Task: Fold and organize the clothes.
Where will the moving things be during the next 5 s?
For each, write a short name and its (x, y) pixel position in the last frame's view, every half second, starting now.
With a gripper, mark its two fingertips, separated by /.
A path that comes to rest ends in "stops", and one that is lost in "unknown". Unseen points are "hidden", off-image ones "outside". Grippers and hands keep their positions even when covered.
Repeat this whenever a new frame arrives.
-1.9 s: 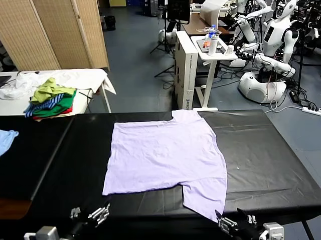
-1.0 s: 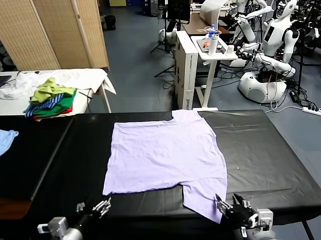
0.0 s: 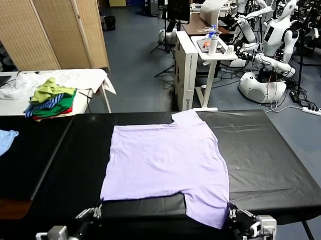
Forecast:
lavender T-shirt: (171, 166) (168, 168) (166, 167) (165, 157) (165, 156) (165, 156) (165, 156) (165, 156) (162, 159) (158, 164) (154, 170)
robot's left gripper: (86, 207)/(89, 207) (91, 197)/(93, 197) (93, 176)/(95, 176) (93, 172)/(95, 172) (93, 173)/(95, 173) (80, 185)/(101, 183) (82, 188)/(100, 185) (91, 187)/(93, 187) (81, 198)/(83, 197) (66, 209)/(81, 207) (57, 196)/(81, 190)
robot's right gripper: (227, 205)/(225, 205) (219, 171)/(217, 171) (215, 151)/(213, 151) (211, 151)/(210, 151) (213, 154)/(208, 154) (230, 167)/(210, 170) (225, 174)/(216, 175) (219, 174)/(218, 174) (217, 184)/(215, 184) (227, 190)/(208, 196) (225, 154)/(204, 158)

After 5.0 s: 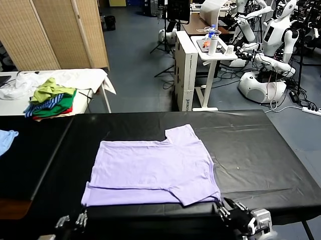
robot's left gripper: (57, 196)/(81, 190) (77, 159)/(96, 155) (78, 145)/(95, 142) (81, 144)/(98, 141) (86, 143)/(99, 141) (94, 142)/(96, 142) (91, 139)/(93, 139) (84, 142)/(86, 141) (84, 150)/(85, 150) (84, 162)/(86, 162) (85, 174)/(87, 174)
robot's right gripper: (225, 154)/(204, 158) (208, 127)/(191, 130) (199, 123)/(182, 125) (197, 125)/(181, 127) (194, 126)/(183, 127) (188, 124)/(186, 124) (190, 118)/(188, 118) (195, 122)/(193, 122) (201, 134)/(199, 135) (204, 157)/(202, 157) (203, 162)/(202, 163)

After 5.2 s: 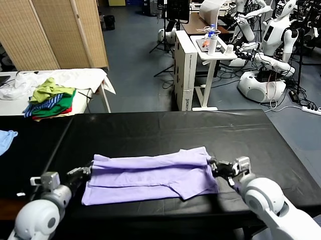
robot's left gripper: (84, 176)/(86, 176) (79, 179)/(81, 179) (78, 182)/(81, 182) (58, 185)/(82, 183) (63, 166)/(84, 163) (71, 171)/(89, 168) (84, 166)/(86, 166) (80, 164)/(89, 163) (69, 171)/(90, 167) (72, 181)/(92, 176) (85, 182)/(91, 179)
robot's right gripper: (203, 162)/(202, 163) (202, 162)/(201, 163) (206, 164)/(201, 166) (216, 152)/(198, 157) (205, 138)/(187, 141) (198, 142)/(186, 144) (198, 142)/(196, 142) (208, 144)/(195, 145) (224, 145)/(206, 146) (231, 145)/(211, 146) (230, 146)/(211, 147)

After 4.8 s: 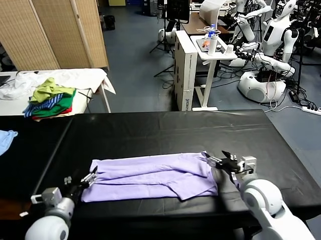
lavender T-shirt: (151, 177) (151, 177) (151, 177) (144, 177) (116, 177) (106, 177) (117, 175) (123, 176) (126, 176) stops
robot's left gripper: (79, 183)/(94, 178) (86, 181)/(89, 180) (56, 177)/(58, 176) (33, 168)/(36, 167) (84, 164)/(87, 164) (116, 167)/(119, 167) (129, 166)/(131, 166) (133, 168)/(138, 168) (114, 159)/(133, 157) (84, 162)/(106, 160) (81, 166)/(103, 164)
robot's right gripper: (231, 146)/(211, 147) (231, 146)/(211, 147) (231, 150)/(211, 151) (232, 152)/(212, 153) (233, 156)/(213, 156) (232, 158)/(213, 159) (232, 161)/(212, 161) (229, 161)/(210, 162) (198, 159)/(180, 165) (161, 169)/(143, 181) (145, 178)/(141, 181)

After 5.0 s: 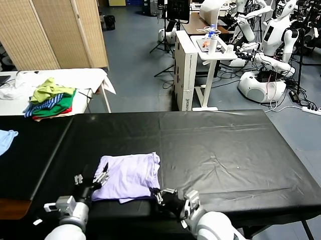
lavender T-shirt: (127, 178) (127, 178) (127, 178) (126, 178) (116, 177) (80, 173) (58, 171) (85, 174) (96, 176) (102, 179) (104, 179)
robot's left gripper: (81, 166)/(103, 164) (78, 168)/(99, 165) (78, 175)/(96, 169) (83, 177)/(97, 172) (91, 173)/(93, 172) (63, 166)/(66, 165) (12, 151)/(16, 152) (82, 161)/(85, 161) (117, 167)/(120, 167) (97, 162)/(119, 162) (78, 165)/(101, 164)
robot's right gripper: (145, 178)/(141, 181) (155, 178)/(146, 183) (187, 162)/(169, 168) (191, 160)/(172, 166) (192, 159)/(174, 165) (199, 160)/(180, 164) (196, 162)/(178, 166) (201, 164)/(182, 168) (198, 164)/(179, 168) (173, 166)/(155, 170) (141, 168)/(123, 173)

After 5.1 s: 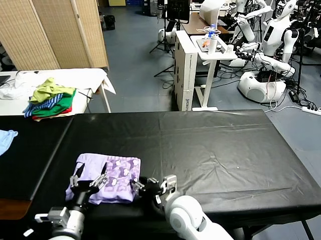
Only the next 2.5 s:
lavender T-shirt: (104, 179) (113, 179) (134, 178) (146, 177) stops
robot's left gripper: (77, 166)/(100, 164) (75, 167)/(98, 165) (75, 167)/(98, 165) (74, 169)/(97, 167) (74, 184)/(98, 181) (70, 197)/(95, 194)
robot's right gripper: (140, 169)/(121, 174) (137, 171)/(135, 172) (172, 165)/(170, 166) (193, 160)/(175, 166) (212, 155)/(193, 161) (238, 170)/(216, 175)

